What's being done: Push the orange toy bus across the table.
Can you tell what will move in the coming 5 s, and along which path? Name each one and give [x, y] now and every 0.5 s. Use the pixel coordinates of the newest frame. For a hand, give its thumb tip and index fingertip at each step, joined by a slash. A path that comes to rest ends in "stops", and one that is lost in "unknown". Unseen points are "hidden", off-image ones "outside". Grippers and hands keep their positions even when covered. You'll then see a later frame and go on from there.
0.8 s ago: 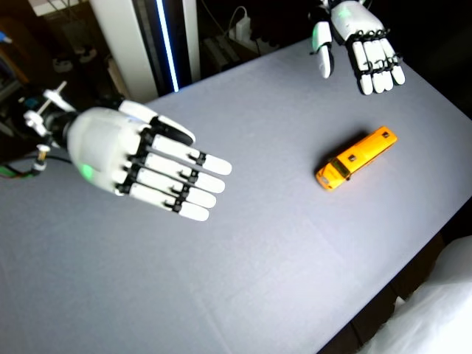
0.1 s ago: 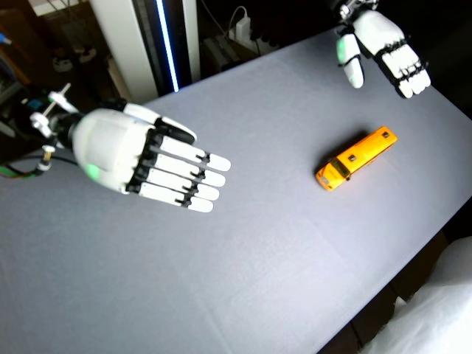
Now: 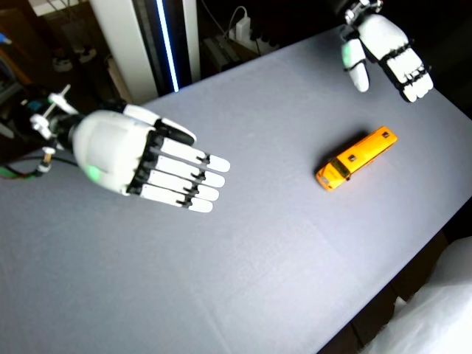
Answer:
orange toy bus: [356, 158] [356, 158] [355, 159] [355, 159] [353, 160] [344, 166] [326, 178] [311, 190] [279, 214] [242, 240] [208, 266]
left robot hand: [195, 141]/[229, 167] [198, 129]/[231, 164] [198, 129]/[230, 163] [198, 129]/[229, 163] [197, 129]/[228, 162] [197, 129]/[227, 161] [198, 129]/[227, 162] [197, 130]/[226, 163] [198, 131]/[226, 162] [192, 121]/[225, 156] [180, 98]/[217, 120]
right robot hand: [364, 91]/[413, 101] [350, 115]/[395, 132] [348, 113]/[397, 129] [350, 116]/[394, 131] [350, 118]/[391, 135] [343, 121]/[387, 139] [328, 125]/[372, 146] [310, 138]/[353, 163] [295, 141]/[337, 172] [313, 100]/[371, 123] [323, 47]/[400, 50]

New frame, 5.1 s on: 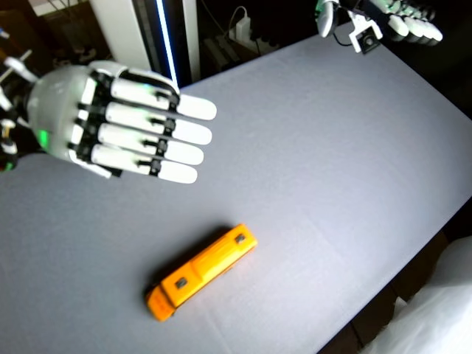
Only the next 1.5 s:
orange toy bus: [201, 271] [170, 296] [148, 312] [136, 322]
left robot hand: [178, 93]/[215, 111] [167, 93]/[211, 107] [163, 83]/[217, 97] [161, 77]/[221, 91]
right robot hand: [324, 36]/[405, 35] [331, 33]/[406, 27] [334, 39]/[405, 33] [336, 42]/[403, 37]

